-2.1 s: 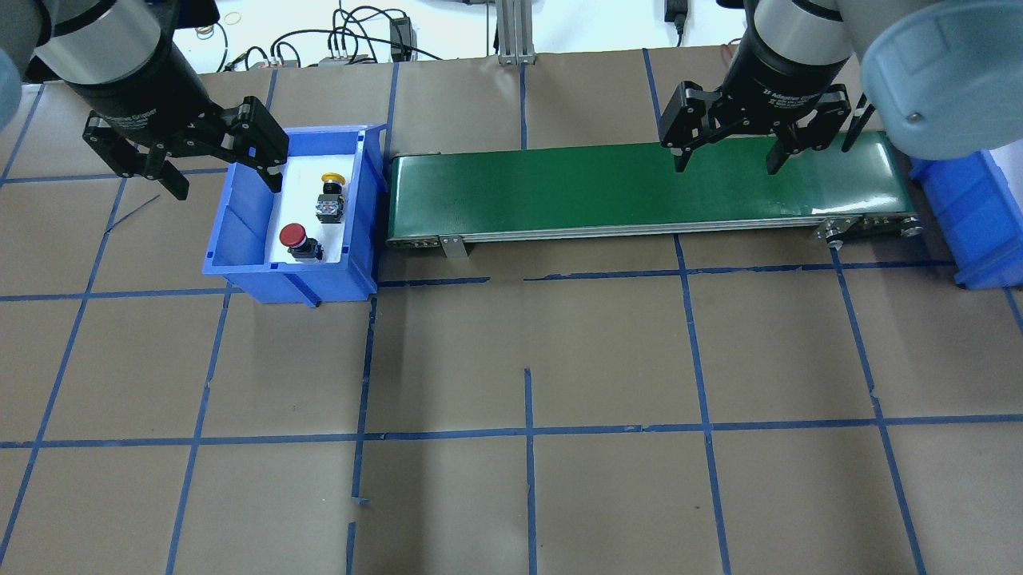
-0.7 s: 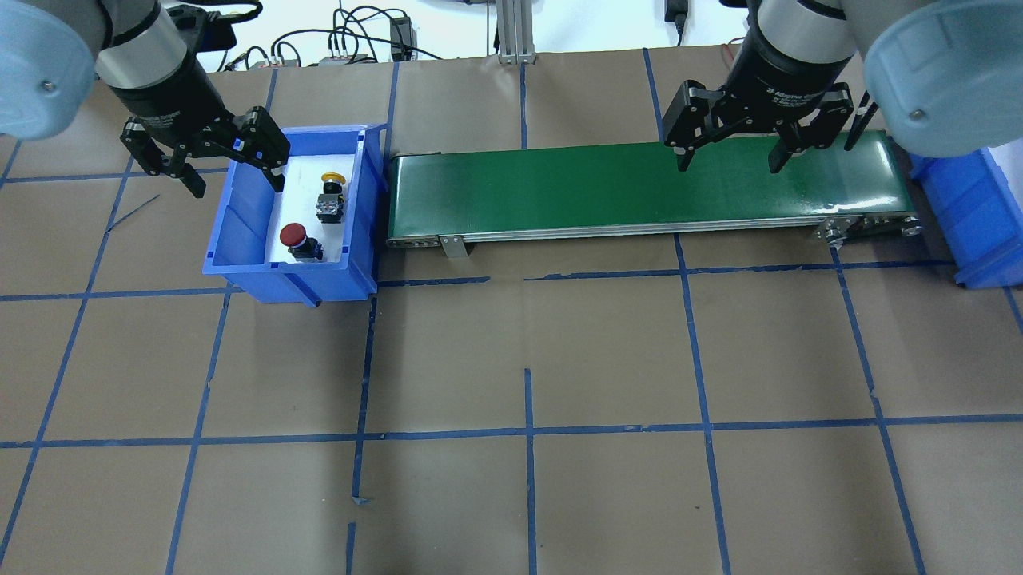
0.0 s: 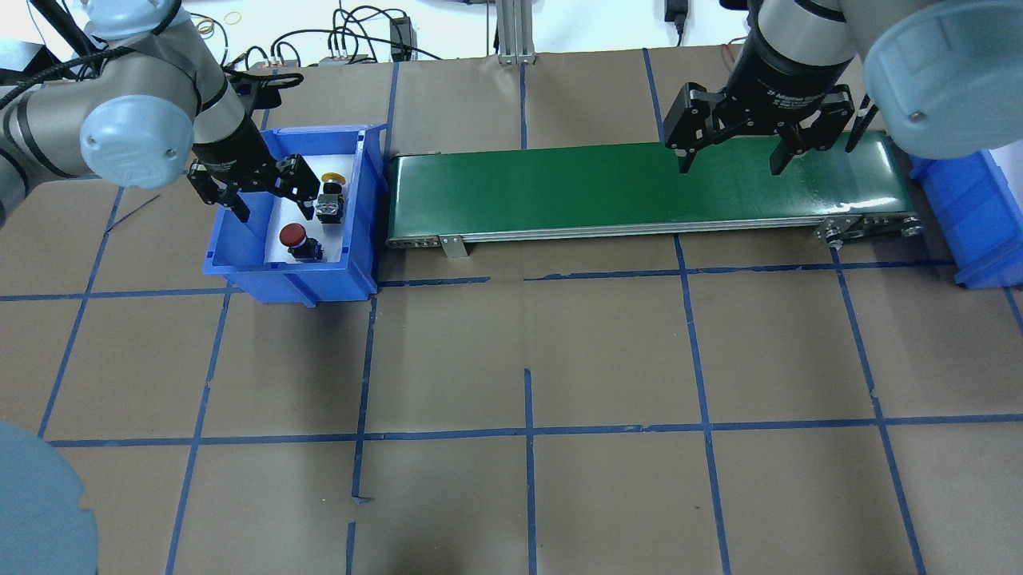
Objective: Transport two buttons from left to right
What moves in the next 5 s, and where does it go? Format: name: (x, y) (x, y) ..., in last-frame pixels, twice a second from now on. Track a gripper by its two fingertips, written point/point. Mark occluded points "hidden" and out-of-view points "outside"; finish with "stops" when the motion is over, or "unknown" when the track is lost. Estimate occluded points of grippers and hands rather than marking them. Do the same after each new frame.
red push button: (299, 241) (299, 241) (299, 240) (292, 225) (285, 210) (305, 188) (350, 161) (403, 160) (423, 170) (433, 176) (443, 177)
robot's left gripper: (248, 217)/(307, 215) (264, 233)/(320, 231) (274, 246)/(322, 243) (288, 245)/(310, 244) (275, 225)/(298, 223) (284, 185)/(309, 182) (332, 166)/(356, 159) (394, 168)/(416, 162) (414, 177)/(436, 172) (406, 182)/(446, 172) (390, 148)/(448, 132)

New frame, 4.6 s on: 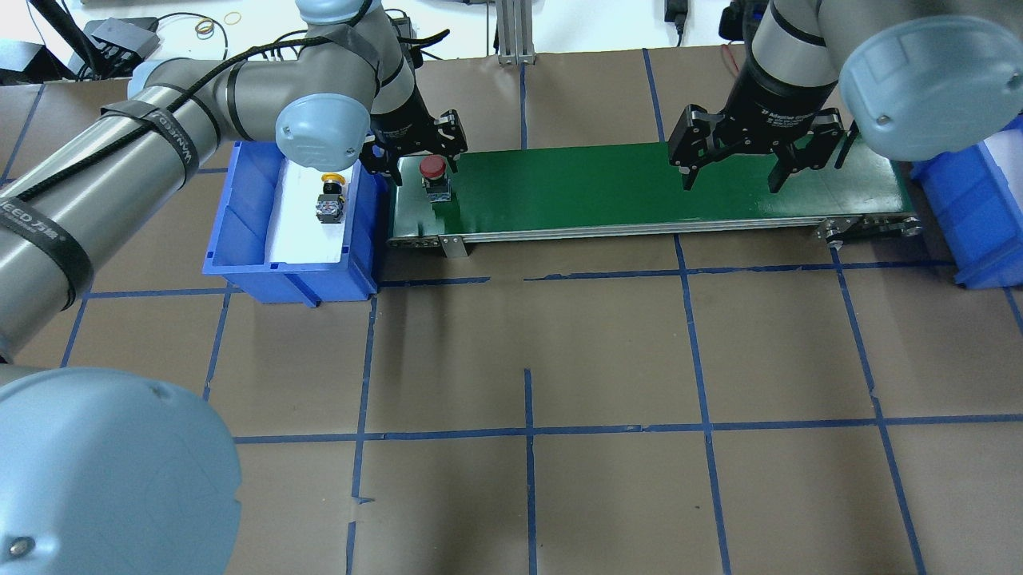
red push button: (435, 177) (445, 177) (455, 176) (463, 176) (471, 176) (477, 176) (488, 176) (498, 174) (502, 174) (512, 174) (523, 173)
yellow push button: (331, 198) (331, 198) (331, 198) (331, 198) (331, 198) (331, 198) (331, 198) (331, 198) (331, 198) (330, 197) (312, 177)
robot's left gripper: (401, 179)/(451, 166) (376, 141)/(435, 123) (291, 147)/(349, 135) (279, 177)/(334, 166) (272, 184)/(325, 175) (281, 196)/(333, 186) (297, 205)/(346, 194) (303, 211)/(349, 201) (306, 215)/(348, 206) (317, 212)/(339, 207) (284, 200)/(309, 196)
robot's right gripper: (689, 184)/(768, 187) (684, 183)/(756, 176) (717, 188)/(772, 159) (738, 190)/(771, 151) (764, 196)/(772, 149) (776, 194)/(766, 143) stops

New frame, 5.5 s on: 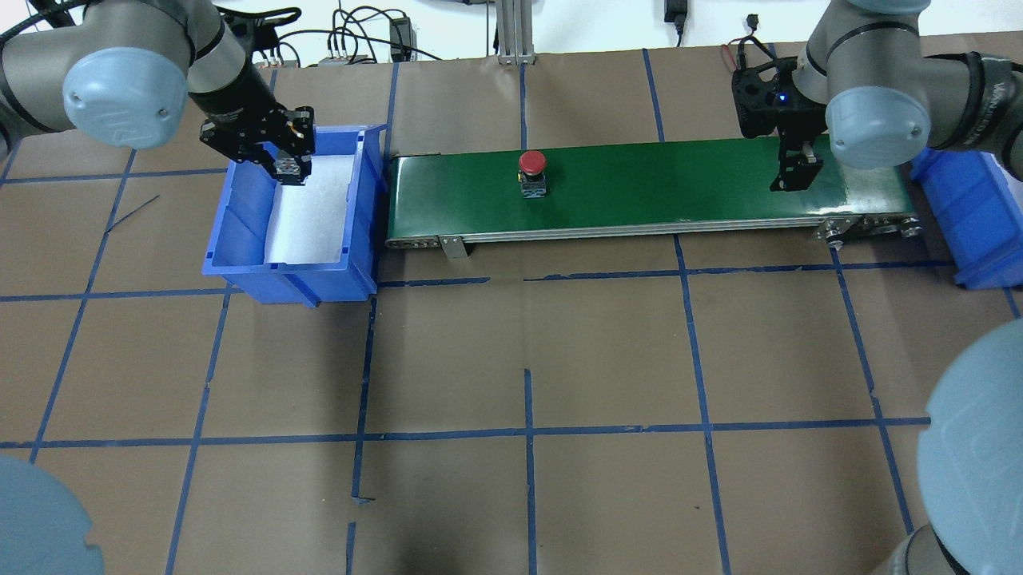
red push button: (532, 172) (539, 172) (550, 172) (559, 172) (568, 171) (578, 171) (586, 171) (591, 171) (602, 169) (610, 169) (619, 169)
yellow push button: (291, 155) (361, 150) (435, 174) (436, 182) (437, 187) (446, 192) (455, 192) (460, 192) (469, 192) (478, 191) (486, 190)
robot's left gripper: (282, 172)/(310, 169) (377, 174)/(404, 166) (427, 190)/(453, 184) (422, 197)/(447, 193) (416, 202)/(450, 194) (368, 195)/(431, 181) (223, 216)/(308, 210) (198, 211)/(286, 205) (203, 197)/(288, 199) (203, 197)/(286, 192) (198, 207)/(282, 199)

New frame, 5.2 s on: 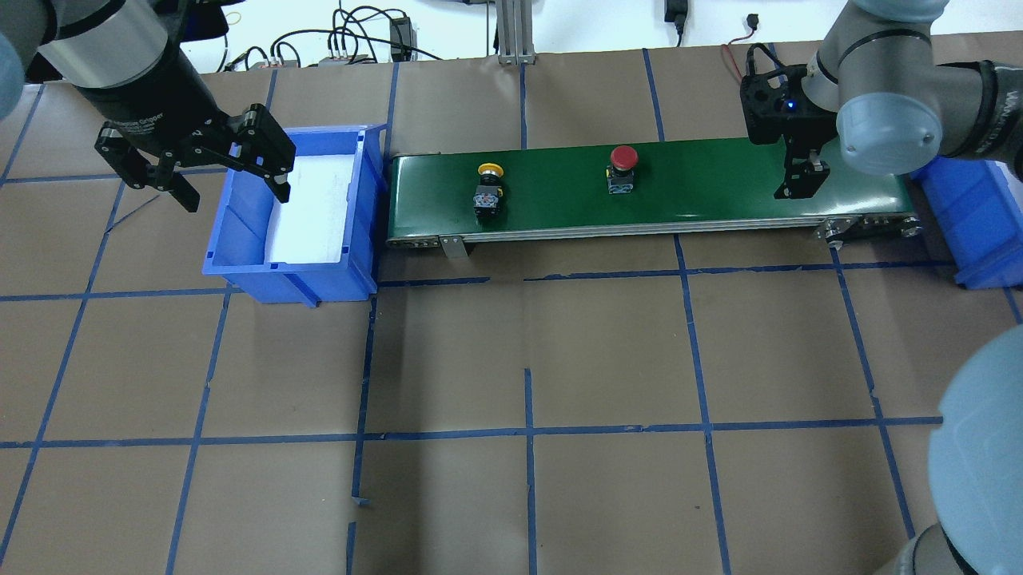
red push button: (622, 169) (633, 168) (642, 168) (649, 168) (657, 167) (666, 166) (676, 166) (684, 166) (689, 166) (697, 165) (706, 165)
yellow push button: (489, 190) (501, 190) (508, 189) (515, 189) (523, 188) (531, 187) (542, 187) (548, 186) (553, 185) (562, 185) (571, 185)

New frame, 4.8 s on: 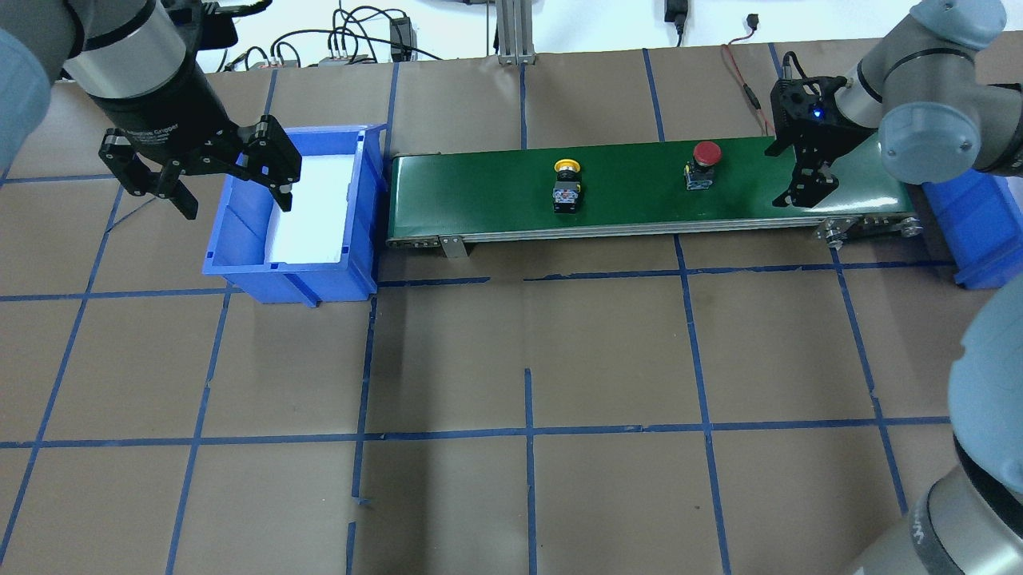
red push button: (702, 165) (711, 165) (720, 165) (728, 164) (736, 163) (744, 163) (752, 162) (760, 162) (768, 161) (776, 161) (783, 161)
yellow push button: (567, 185) (575, 184) (583, 184) (591, 184) (599, 184) (606, 183) (614, 183) (623, 182) (630, 182) (638, 182) (645, 180)

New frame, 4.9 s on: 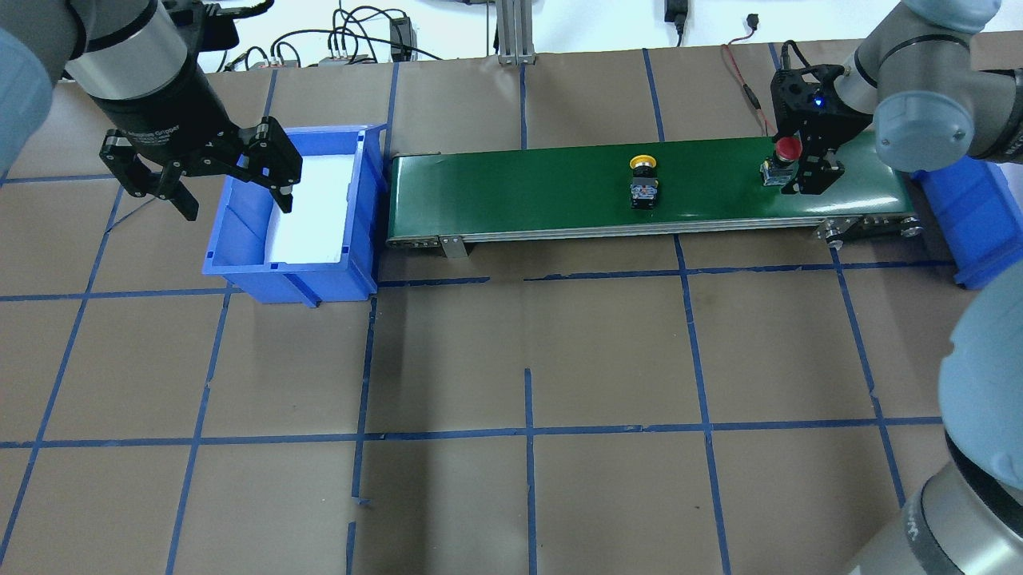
red push button: (782, 161) (789, 161) (801, 156) (915, 105) hidden hidden (1021, 192) stops
yellow push button: (644, 180) (650, 180) (659, 180) (667, 180) (674, 180) (681, 179) (689, 179) (697, 179) (704, 177) (712, 177) (716, 177)
robot's right gripper: (788, 191)/(780, 144) (792, 189)/(785, 152) (794, 175)/(790, 156) (862, 122)/(860, 102) outside outside outside/(1019, 188) outside outside/(1005, 87) (854, 138)/(863, 88) (743, 165)/(786, 134)

